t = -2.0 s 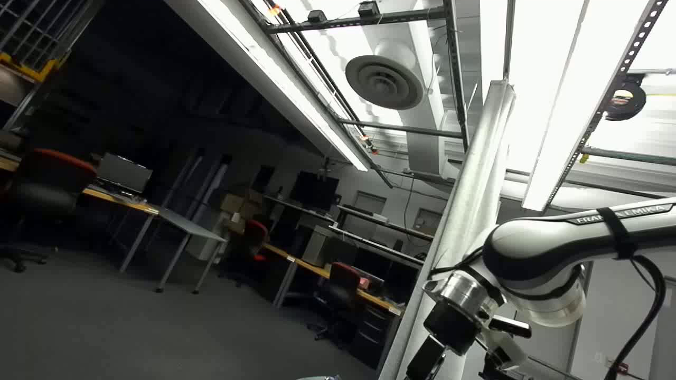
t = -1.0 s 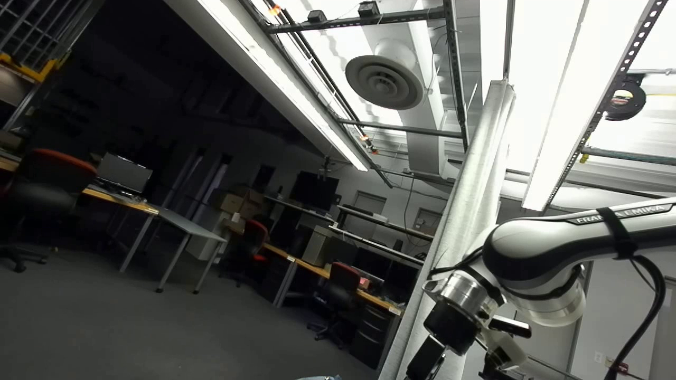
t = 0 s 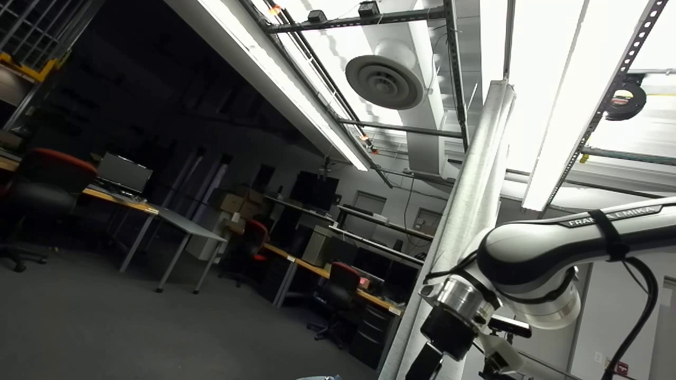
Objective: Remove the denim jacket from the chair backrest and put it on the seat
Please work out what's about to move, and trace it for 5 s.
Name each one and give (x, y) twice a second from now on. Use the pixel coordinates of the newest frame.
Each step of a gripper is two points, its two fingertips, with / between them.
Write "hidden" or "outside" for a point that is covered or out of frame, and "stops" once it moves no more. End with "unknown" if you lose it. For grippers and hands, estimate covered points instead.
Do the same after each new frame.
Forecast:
blue denim jacket: (318, 378) (318, 378) (318, 378) (318, 378) (318, 378) (318, 378) (318, 378) (316, 375) (301, 361) (262, 336) (220, 315)
black robot gripper: outside outside outside outside outside outside outside outside (323, 329)/(327, 332) (285, 261)/(289, 264) (261, 204)/(265, 207)

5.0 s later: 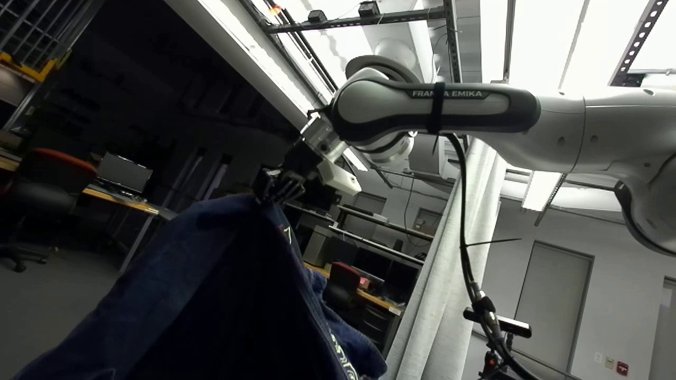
blue denim jacket: (220, 315) (186, 277) (153, 237) (141, 208) (137, 212) (127, 248) (163, 293) (199, 338) hidden hidden hidden
black robot gripper: (261, 204)/(265, 207) (245, 127)/(249, 130) (233, 63)/(237, 68) (226, 33)/(231, 37) (220, 43)/(224, 47) (212, 85)/(217, 90) (228, 181)/(237, 184) (243, 276)/(257, 279) outside outside outside

